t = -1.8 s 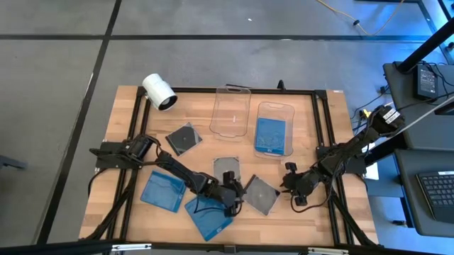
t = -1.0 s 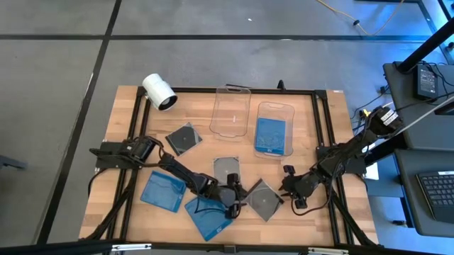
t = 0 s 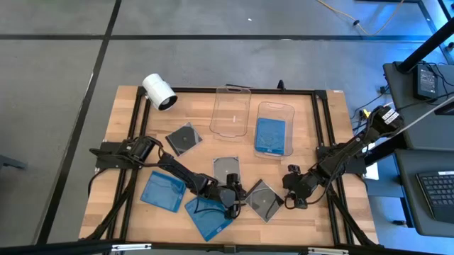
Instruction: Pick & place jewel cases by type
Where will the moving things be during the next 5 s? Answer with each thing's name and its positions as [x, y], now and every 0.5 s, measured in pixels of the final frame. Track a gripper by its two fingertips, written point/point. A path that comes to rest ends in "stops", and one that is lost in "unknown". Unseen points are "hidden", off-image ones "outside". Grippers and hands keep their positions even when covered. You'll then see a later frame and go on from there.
robot's left gripper: [246, 193]/[246, 204] [246, 192]/[246, 204] [246, 192]/[246, 203] [246, 192]/[246, 203] [246, 194]/[246, 205] [248, 196]/[246, 207] [249, 196]/[247, 207] [250, 195]/[248, 207] [258, 198]/[255, 211] [259, 200]/[254, 210] [260, 203]/[254, 211]
robot's right gripper: [285, 197]/[284, 187] [287, 204]/[286, 192] [288, 205]/[287, 193] [283, 207]/[283, 195] [279, 208]/[279, 196] [279, 207]/[279, 195] [279, 207]/[279, 195] [279, 207]/[279, 195] [278, 206]/[278, 194] stops

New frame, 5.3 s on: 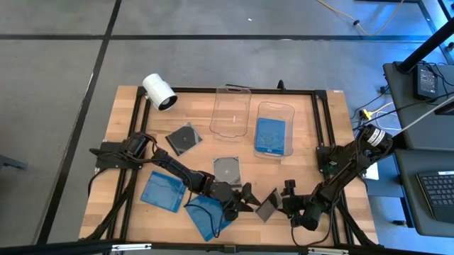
black CD jewel case: [269, 205] [266, 206] [264, 205] [262, 205] [262, 203] [260, 195] [254, 177] [244, 141] [240, 122] [240, 119] [238, 118]
robot's left gripper: [260, 206]/[254, 211] [260, 209]/[254, 211] [262, 205]/[257, 208] [258, 205]/[255, 206] [255, 204]/[254, 205] [253, 202]/[252, 202] [246, 179]/[245, 179] [246, 156]/[246, 156] [225, 110]/[226, 111] [235, 114]/[235, 115] [233, 119]/[233, 121]
robot's right gripper: [276, 206]/[274, 195] [273, 205]/[271, 194] [272, 205]/[270, 194] [272, 205]/[270, 194] [273, 206]/[271, 194] [282, 197]/[282, 185] [284, 190]/[287, 179] [284, 190]/[286, 179] [283, 189]/[285, 178] stops

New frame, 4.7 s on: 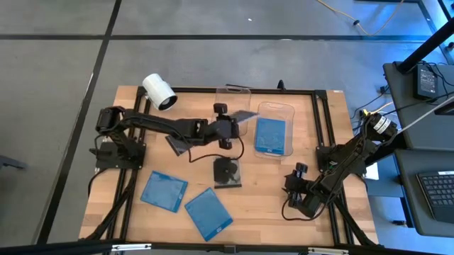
black CD jewel case: [240, 118] [236, 118] [234, 117] [233, 117] [235, 119] [237, 123] stops
robot's left gripper: [236, 119]/[236, 121] [233, 120]/[233, 121] [230, 116]/[229, 117] [229, 114]/[228, 115] [233, 117]/[232, 118] [235, 118]/[234, 119] [234, 114]/[231, 117] [234, 118]/[230, 121] [224, 119]/[220, 122] [226, 117]/[225, 122] [230, 162]/[229, 168]
robot's right gripper: [282, 188]/[284, 177] [281, 187]/[284, 176] [278, 183]/[282, 173] [278, 183]/[282, 173] [277, 181]/[281, 170] [277, 182]/[281, 171] [277, 182]/[281, 171] [277, 182]/[281, 171] [277, 183]/[281, 172] [276, 183]/[280, 173] [272, 179]/[277, 169]

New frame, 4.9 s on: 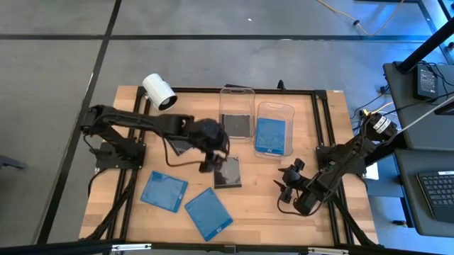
black CD jewel case: [227, 172] [227, 172] [227, 172] [227, 172] [228, 175] [228, 182] [228, 189] [228, 189] [227, 189] [224, 186] [225, 184]
robot's left gripper: [229, 155]/[228, 161] [228, 185]/[226, 191] [230, 176]/[228, 187] [234, 175]/[235, 187] [232, 179]/[232, 191] [231, 188]/[227, 200] [229, 197]/[221, 206] [229, 197]/[220, 205] [229, 197]/[220, 205] [230, 192]/[222, 200] [231, 188]/[223, 197]
robot's right gripper: [273, 180]/[278, 170] [263, 180]/[267, 170] [255, 176]/[258, 165] [252, 175]/[255, 164] [251, 177]/[254, 167] [252, 179]/[254, 168] [248, 179]/[249, 167] [246, 177]/[244, 166] [241, 182]/[239, 171] [244, 190]/[241, 179] [246, 193]/[244, 182]

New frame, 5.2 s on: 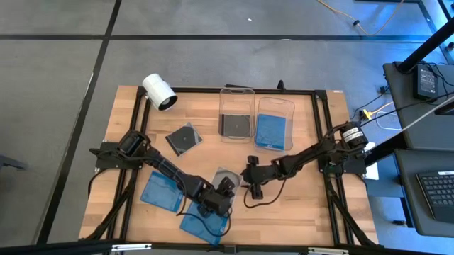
black CD jewel case: [225, 184] [224, 181] [224, 179] [225, 182] [225, 184] [227, 184] [229, 183] [229, 180] [229, 177] stops
robot's left gripper: [231, 187]/[223, 196] [228, 187]/[220, 196] [219, 181]/[216, 193] [225, 182]/[221, 193] [232, 183]/[228, 194] [237, 182]/[232, 193] [239, 182]/[235, 193] [239, 179]/[235, 189] [239, 177]/[235, 188] stops
robot's right gripper: [246, 194]/[244, 183] [245, 192]/[245, 181] [245, 191]/[244, 180] [243, 191]/[242, 180] [243, 191]/[242, 180] [241, 191]/[240, 180] [240, 192]/[239, 180] [236, 194]/[236, 182] [234, 194]/[233, 182] [234, 192]/[234, 183] [233, 187]/[233, 184]

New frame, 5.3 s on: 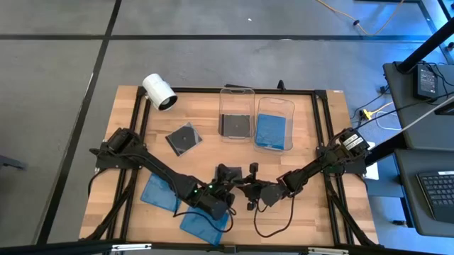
black CD jewel case: [236, 125] [236, 125] [236, 125] [236, 125] [236, 125] [236, 127] [236, 129] [236, 132] stops
black CD jewel case: [228, 176] [227, 176] [229, 171] [238, 143] [243, 116] [239, 116] [237, 118] [236, 120] [234, 123] [233, 127] [234, 133]
clear plastic bin: [237, 114] [237, 114] [237, 114] [237, 114] [237, 114] [237, 115] [236, 118] [236, 120] stops
robot's left gripper: [238, 174]/[235, 184] [224, 166]/[227, 179] [203, 154]/[208, 166] [188, 151]/[196, 162] [188, 148]/[197, 158] stops
robot's right gripper: [234, 186]/[234, 183] [233, 185]/[233, 182] [233, 183]/[234, 180] [247, 149]/[249, 147] [247, 119]/[249, 117] [241, 113]/[243, 112] [238, 111]/[240, 109] [231, 117]/[232, 116] [226, 123]/[230, 118] [223, 124]/[227, 119] [221, 149]/[222, 142]

